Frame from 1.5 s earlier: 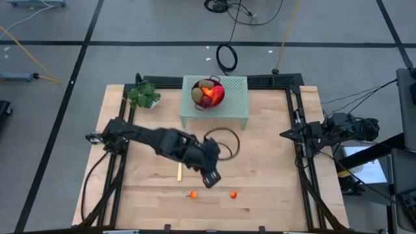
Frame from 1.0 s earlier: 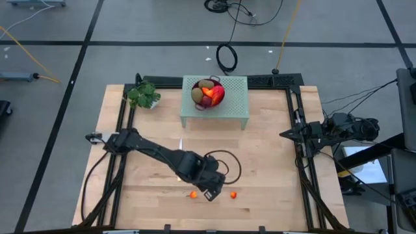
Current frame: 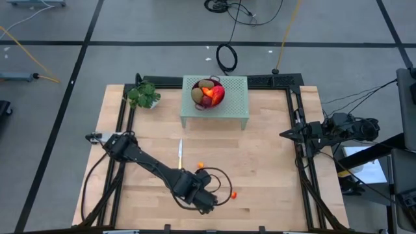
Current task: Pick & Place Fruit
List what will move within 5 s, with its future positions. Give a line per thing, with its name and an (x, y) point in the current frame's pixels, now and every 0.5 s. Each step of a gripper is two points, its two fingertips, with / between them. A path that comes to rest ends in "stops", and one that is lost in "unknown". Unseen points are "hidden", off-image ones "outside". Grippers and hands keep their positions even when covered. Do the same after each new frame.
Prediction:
robot's left gripper: (191, 185)/(200, 198) (187, 190)/(194, 204) (186, 186)/(191, 201) (190, 185)/(194, 200) (189, 186)/(194, 201) (190, 188)/(194, 202) (192, 186)/(196, 199) (195, 192)/(196, 197) (197, 188)/(199, 192) (204, 166)/(206, 171) (205, 144)/(207, 149)

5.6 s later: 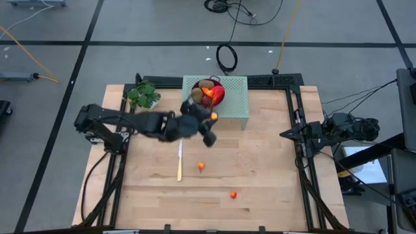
orange-red cherry: (214, 116) (212, 86) (209, 78) (208, 79) (208, 82) (209, 83) stops
robot's left gripper: (214, 114)/(217, 118) (213, 83)/(217, 86) (209, 76)/(212, 79) (208, 80)/(210, 84) (208, 81)/(211, 85) (209, 81)/(211, 85) (208, 81)/(210, 85) (207, 79)/(211, 87) (209, 72)/(213, 80) (215, 90)/(220, 98) (218, 124)/(223, 131)

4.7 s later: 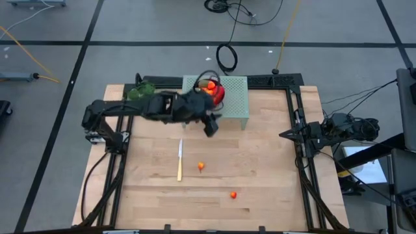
robot's left gripper: (216, 104)/(221, 112) (218, 137)/(224, 143) (218, 158)/(225, 163) (208, 167)/(216, 171) (206, 167)/(214, 170) (197, 165)/(205, 167) (194, 161)/(204, 164) (196, 162)/(207, 166) (195, 164)/(206, 167) (197, 164)/(205, 166) (199, 165)/(202, 166)
robot's right gripper: (279, 135)/(279, 135) (278, 136)/(278, 136) (278, 137)/(278, 137) (278, 137)/(278, 137) (284, 142)/(284, 142) (273, 146)/(272, 146) (269, 148)/(269, 148) stops

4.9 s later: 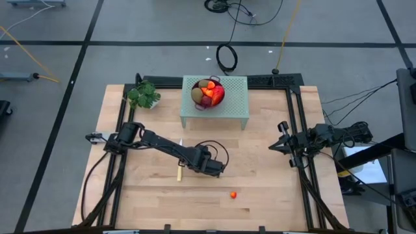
orange-yellow cherry: hidden hidden hidden (218, 129) (210, 93) (205, 76) (204, 74) (203, 76) (204, 79) (206, 83) hidden
robot's left gripper: (198, 165)/(202, 166) (199, 170)/(201, 171) (211, 173)/(212, 175) (221, 140)/(223, 143) (205, 89)/(208, 91) (204, 74)/(206, 76) (205, 75)/(207, 77) (202, 76)/(204, 77) (203, 79)/(205, 81) (206, 84)/(208, 86) (205, 84)/(207, 86)

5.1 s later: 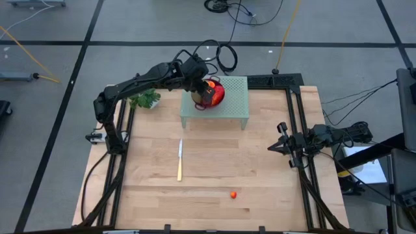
robot's left gripper: (205, 84)/(208, 86) (204, 82)/(210, 87) (205, 78)/(211, 82) (208, 99)/(214, 105) (207, 122)/(212, 128) (211, 133)/(211, 133) (214, 145)/(214, 145) (192, 140)/(192, 140) (172, 139)/(172, 139) (162, 142)/(162, 142) (157, 141)/(157, 142)
robot's right gripper: (268, 149)/(268, 149) (268, 149)/(268, 149) (268, 149)/(268, 149) (268, 149)/(268, 149) (268, 149)/(268, 149) (268, 149)/(268, 149) (269, 152)/(269, 152) (258, 154)/(258, 154) (246, 159)/(246, 158) (234, 170)/(234, 170) (229, 186)/(229, 186)

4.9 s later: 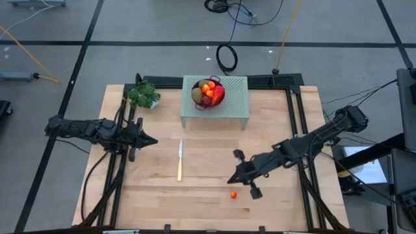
robot's right gripper: (228, 182)/(228, 182) (226, 195)/(226, 195) (228, 194)/(228, 194) (235, 192)/(235, 191) (233, 196)/(234, 188) (234, 198)/(235, 188) (226, 201)/(227, 192) (226, 206)/(228, 197) (231, 200)/(235, 191) (231, 198)/(234, 189) (231, 198)/(234, 188)

